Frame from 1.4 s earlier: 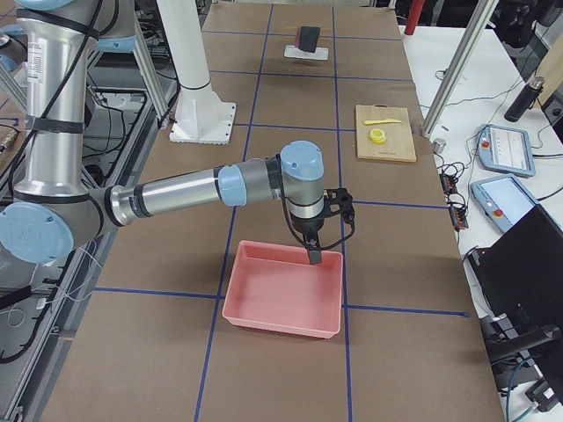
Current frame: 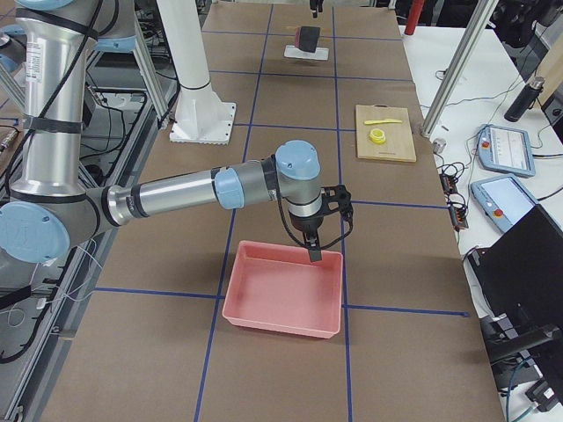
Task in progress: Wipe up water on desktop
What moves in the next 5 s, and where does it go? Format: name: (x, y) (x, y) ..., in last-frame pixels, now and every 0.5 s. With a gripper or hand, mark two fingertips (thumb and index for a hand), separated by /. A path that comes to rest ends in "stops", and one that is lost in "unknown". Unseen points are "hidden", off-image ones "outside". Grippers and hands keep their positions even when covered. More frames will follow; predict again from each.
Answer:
grey and pink cloth: (308, 39) (308, 39) (308, 39) (308, 39) (318, 30) (329, 20) (337, 34) (337, 52) (332, 73) (329, 86) (329, 87)
robot's left gripper: (318, 13)/(313, 18) (313, 23)/(309, 27) (311, 28)/(310, 29) (311, 28)/(311, 28) (317, 17)/(317, 17) (331, 8)/(331, 8) (339, 17)/(339, 17) (341, 44)/(341, 44) (332, 69)/(333, 69) stops
robot's right gripper: (308, 231)/(315, 259) (308, 232)/(314, 260) (308, 232)/(314, 260) (307, 233)/(314, 261) (309, 231)/(315, 258) (318, 214)/(326, 240) (334, 169)/(344, 191) (338, 132)/(352, 149) (329, 120)/(346, 129) (319, 113)/(336, 119) (310, 106)/(327, 111)

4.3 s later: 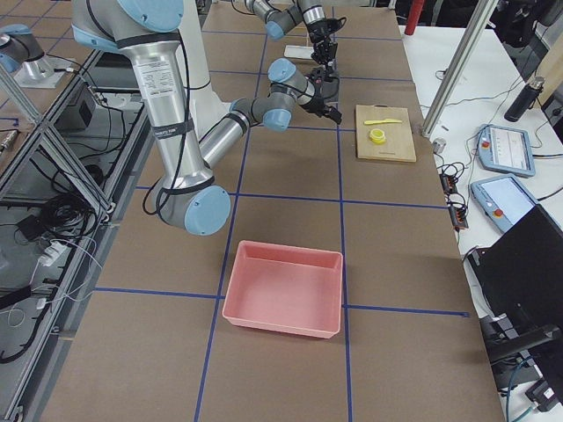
grey and pink cloth: (329, 86) (330, 87) (327, 87) (325, 87) (326, 89) (327, 91) (328, 93) (330, 104) (333, 116) (334, 127) (324, 136)
robot's left gripper: (329, 73)/(330, 73) (331, 72)/(332, 71) (329, 73)/(330, 73) (327, 74)/(327, 73) (325, 72)/(326, 71) (320, 76)/(324, 74) (319, 74)/(325, 73) (320, 52)/(317, 63) (340, 13)/(331, 28) outside outside
robot's right gripper: (323, 116)/(340, 122) (313, 109)/(330, 113) (308, 103)/(323, 107) (314, 102)/(322, 104) (320, 101)/(320, 101) (321, 99)/(322, 99) (325, 103)/(326, 103) (329, 113)/(330, 113) (331, 125)/(332, 125) (331, 135)/(331, 135) (324, 133)/(324, 134)

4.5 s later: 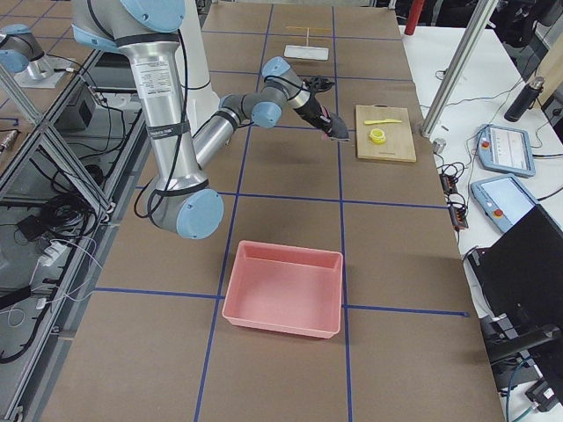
grey and pink cloth: (335, 127) (325, 135) (315, 144) (306, 151) (303, 152) (299, 153) (302, 134) (304, 125) (301, 142) (295, 172) (297, 163)
robot's right gripper: (331, 134)/(332, 135) (325, 134)/(326, 134) (303, 141)/(303, 141) (291, 162)/(291, 163) (286, 167)/(286, 168) (286, 156)/(286, 157) (290, 132)/(290, 133) (293, 122)/(293, 123) (286, 144)/(286, 145) (280, 175)/(280, 175) (280, 189)/(279, 190)

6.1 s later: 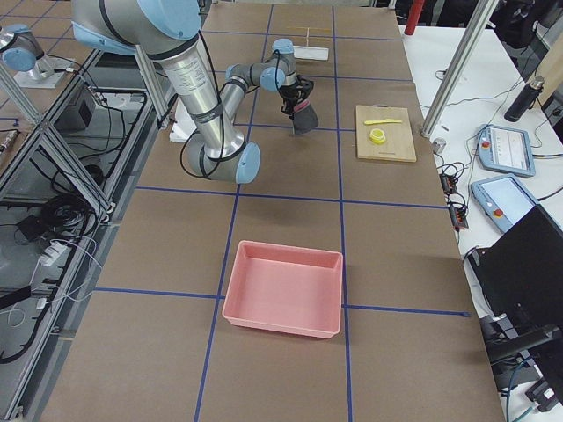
grey and pink cloth: (304, 118) (301, 141) (298, 164) (295, 181) (296, 171) (305, 126) (300, 140) (295, 155) (290, 171) (297, 177) (306, 181)
person's hand: outside outside outside (35, 315)/(43, 319) outside outside outside outside (21, 360)/(30, 354) (36, 341)/(43, 335) (51, 320)/(57, 313)
robot's right gripper: (292, 119)/(292, 119) (287, 134)/(287, 135) (286, 162)/(286, 163) (279, 189)/(279, 189) (284, 164)/(284, 165) (293, 127)/(292, 128) (289, 139)/(288, 140) (278, 161)/(277, 162) (275, 177)/(275, 178) (290, 163)/(290, 164) (295, 184)/(295, 185)

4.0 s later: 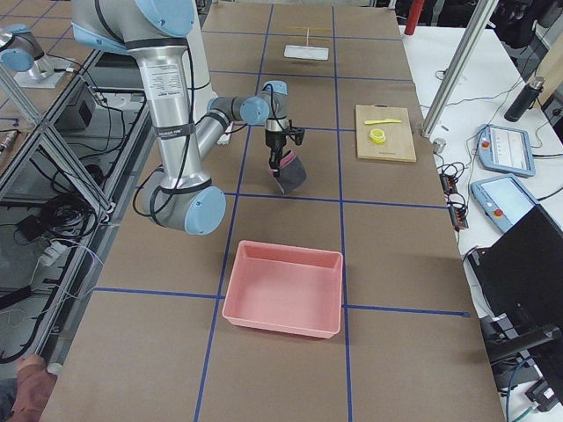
grey and pink cloth: (289, 172) (298, 177) (307, 182) (298, 217) (284, 261) (275, 296) (278, 303) stops
person's hand: (21, 360)/(30, 354) (37, 339)/(44, 333) (53, 319)/(58, 311) (54, 325)/(60, 316) (51, 339)/(58, 330) (40, 351)/(47, 342) (11, 359)/(18, 348) outside outside outside outside
robot's right gripper: (276, 176)/(276, 177) (292, 163)/(292, 164) (293, 187)/(293, 188) (266, 231)/(266, 232) (257, 267)/(257, 269) (267, 248)/(265, 272) (272, 249)/(269, 279) (276, 249)/(274, 278) (290, 251)/(291, 280) (297, 244)/(296, 273) (292, 246)/(290, 275)

